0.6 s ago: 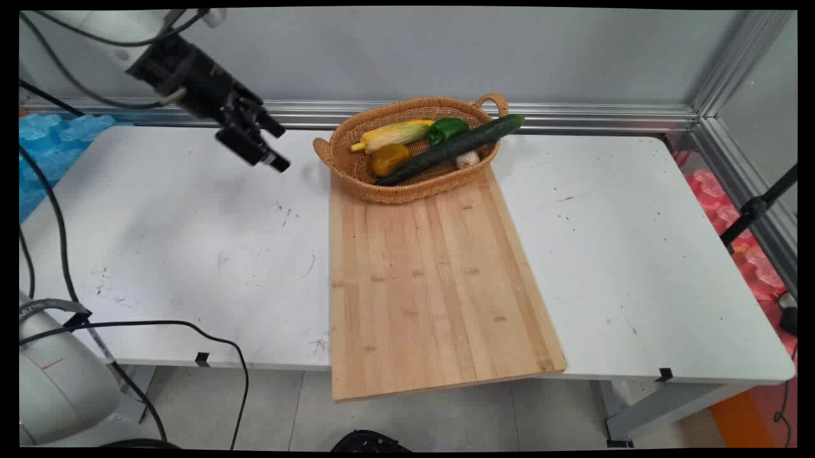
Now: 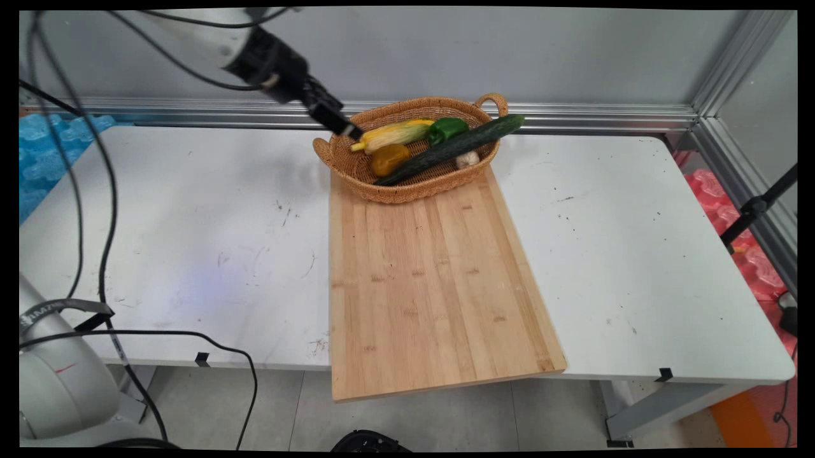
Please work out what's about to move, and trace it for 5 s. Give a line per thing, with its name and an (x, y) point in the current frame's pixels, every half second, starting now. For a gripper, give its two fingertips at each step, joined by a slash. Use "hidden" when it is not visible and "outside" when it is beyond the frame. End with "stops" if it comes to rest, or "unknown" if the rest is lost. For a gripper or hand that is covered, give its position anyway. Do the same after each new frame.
long green cucumber: (451, 148) (451, 148) (451, 148) (451, 148) (449, 138) (453, 111) (458, 109) (459, 134) (459, 164) (457, 223) (450, 265)
black robot gripper: (359, 137)/(355, 130) (393, 147)/(384, 132) (426, 157)/(413, 135) (453, 165)/(438, 139) (454, 156)/(441, 136) (459, 133)/(445, 111) (463, 135)/(449, 110) (465, 164)/(450, 136) (466, 198)/(451, 166) (466, 257)/(450, 224) (457, 299)/(444, 268)

